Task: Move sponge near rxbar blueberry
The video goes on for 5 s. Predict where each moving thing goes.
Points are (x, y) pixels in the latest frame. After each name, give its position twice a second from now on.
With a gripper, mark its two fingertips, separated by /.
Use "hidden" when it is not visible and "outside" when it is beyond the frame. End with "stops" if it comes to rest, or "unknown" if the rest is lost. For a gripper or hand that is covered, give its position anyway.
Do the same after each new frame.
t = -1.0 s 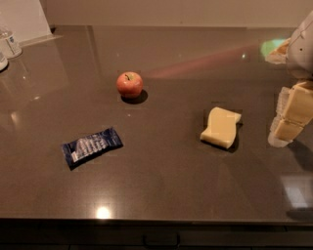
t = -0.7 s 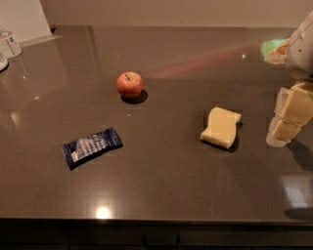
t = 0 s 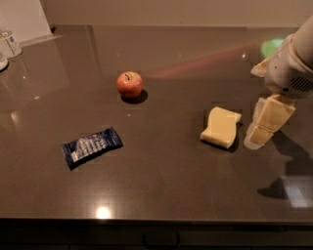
yellow sponge: (221, 127) (221, 127) (221, 127) (221, 127) (213, 123) (200, 117) (187, 110) (159, 112) (134, 121) (125, 128) (122, 131)
robot gripper: (250, 145)/(253, 71) (238, 151)/(244, 85) (229, 157)/(238, 96) (222, 154)/(230, 103) (212, 147)/(218, 103) (200, 137)/(206, 99) (189, 128)/(193, 95) (161, 131)/(165, 95) (137, 140)/(141, 104) (128, 148)/(133, 111) (124, 151)/(130, 114)

